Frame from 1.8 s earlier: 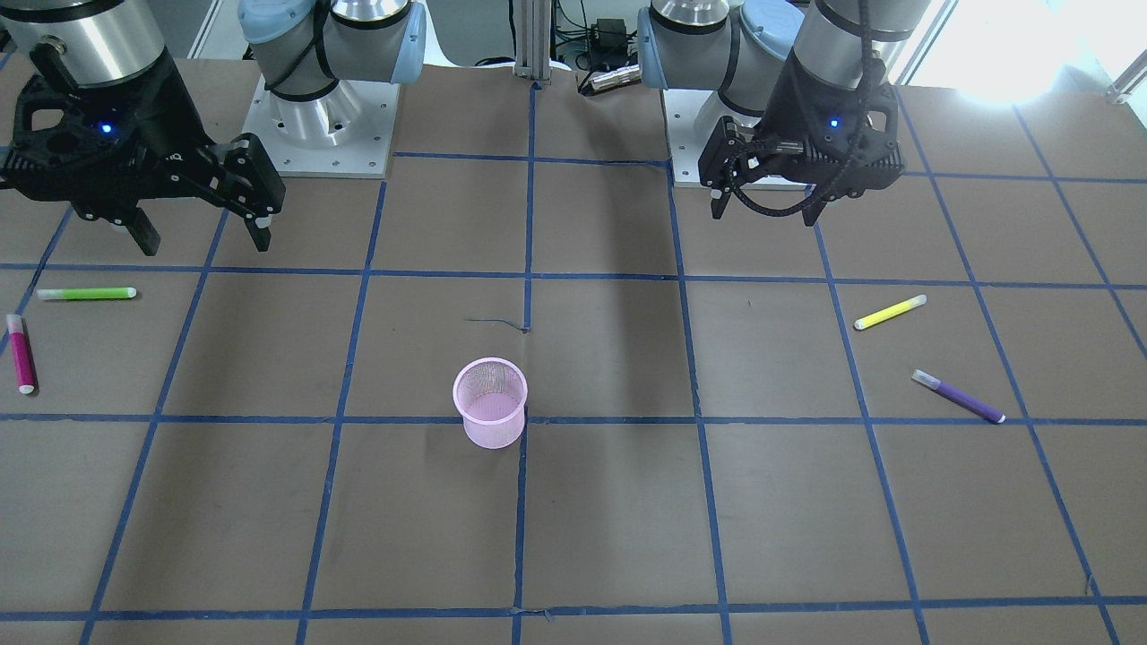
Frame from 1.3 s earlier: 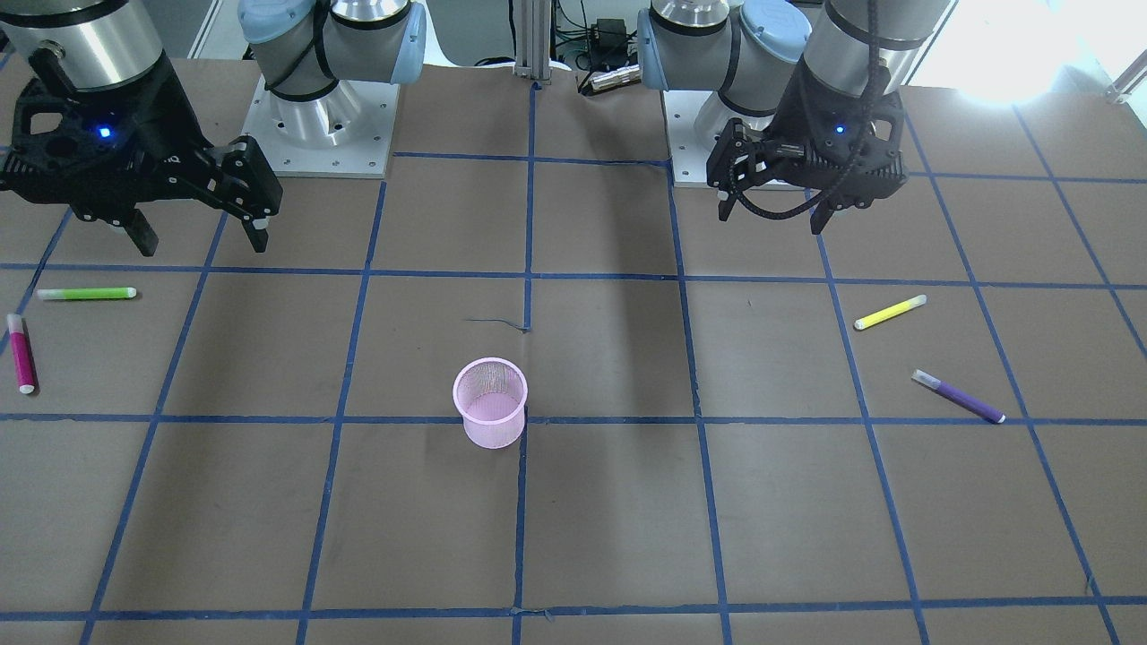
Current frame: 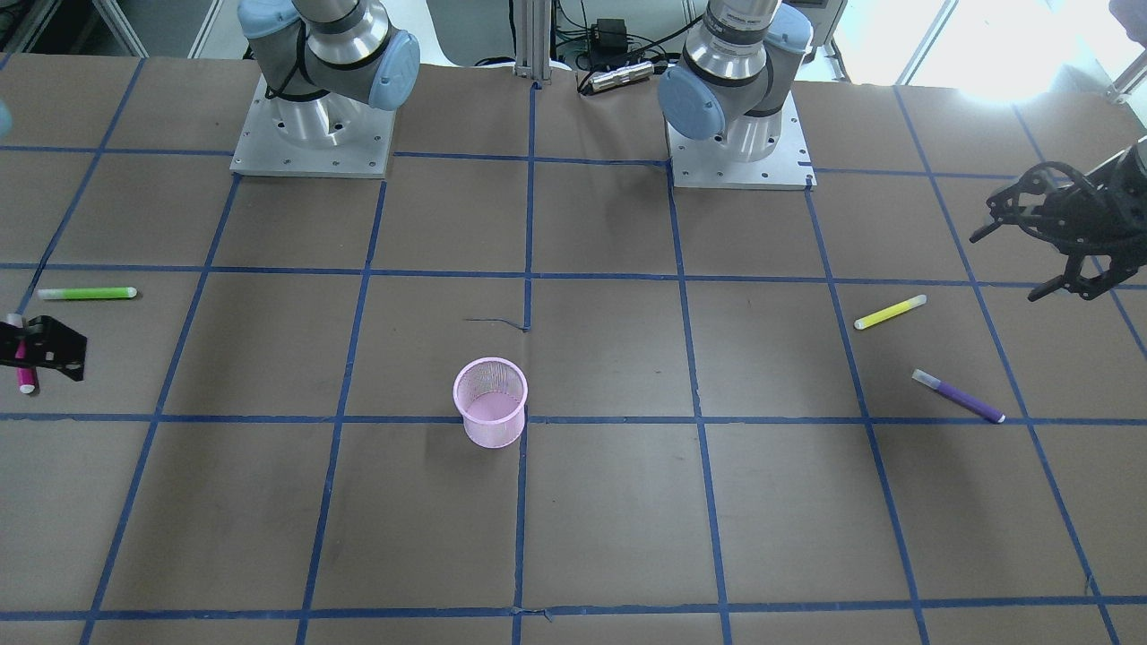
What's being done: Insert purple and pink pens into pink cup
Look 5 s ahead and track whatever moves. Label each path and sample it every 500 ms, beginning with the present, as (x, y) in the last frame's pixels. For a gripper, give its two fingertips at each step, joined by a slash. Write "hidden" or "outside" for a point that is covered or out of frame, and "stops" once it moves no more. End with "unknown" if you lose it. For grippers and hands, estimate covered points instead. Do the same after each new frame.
pink pen: (21, 355) (21, 355) (21, 355) (21, 355) (21, 355) (19, 355) (16, 361) (53, 399) (144, 413) (294, 401) (444, 389)
purple pen: (959, 396) (959, 396) (959, 396) (959, 396) (959, 396) (958, 396) (956, 392) (951, 374) (915, 352) (847, 324) (779, 295)
robot's left gripper: (1025, 295)/(972, 243) (1030, 355)/(1001, 296) (1001, 398)/(997, 345) (972, 406)/(976, 358) (959, 409)/(963, 364) (953, 409)/(954, 375) (951, 396)/(951, 392) (957, 386)/(956, 381) (927, 347)/(926, 341) (856, 311)/(853, 305) (794, 277)/(788, 272)
robot's right gripper: (81, 370)/outside (17, 352)/outside (45, 358)/outside (43, 368)/outside (45, 374)/(6, 389) (40, 378)/(14, 388) (20, 385)/(6, 390) (17, 428)/(0, 434) (216, 433)/(198, 443) (441, 397)/(426, 405) (493, 392)/(479, 399)

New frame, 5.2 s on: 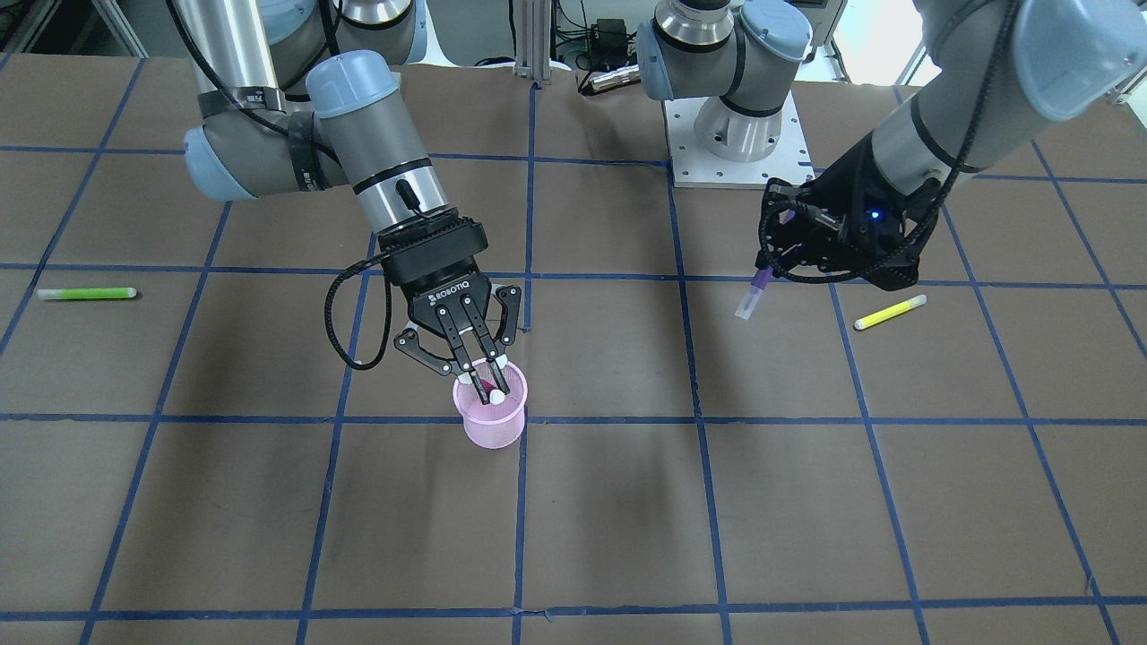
purple pen: (758, 287) (694, 280) (631, 274) (580, 278) (547, 301) (520, 337) (493, 374) (482, 389) stops
robot's left gripper: (770, 270)/(764, 267) (697, 274)/(691, 274) (617, 270)/(612, 272) (592, 278)/(587, 281) (519, 309)/(514, 313) (477, 354)/(473, 358) (481, 357)/(465, 372) (500, 341)/(453, 385) (546, 333)/(494, 369) (691, 278)/(619, 288) (767, 231)/(683, 223)
robot's right gripper: (500, 390)/(486, 397) (510, 391)/(496, 398) (510, 400)/(496, 407) (499, 410)/(434, 438) (391, 439)/(309, 462) (282, 401)/(198, 413) (251, 387)/(162, 396) (239, 384)/(147, 394) (234, 342)/(137, 350) (302, 247)/(204, 255) (298, 244)/(203, 248)

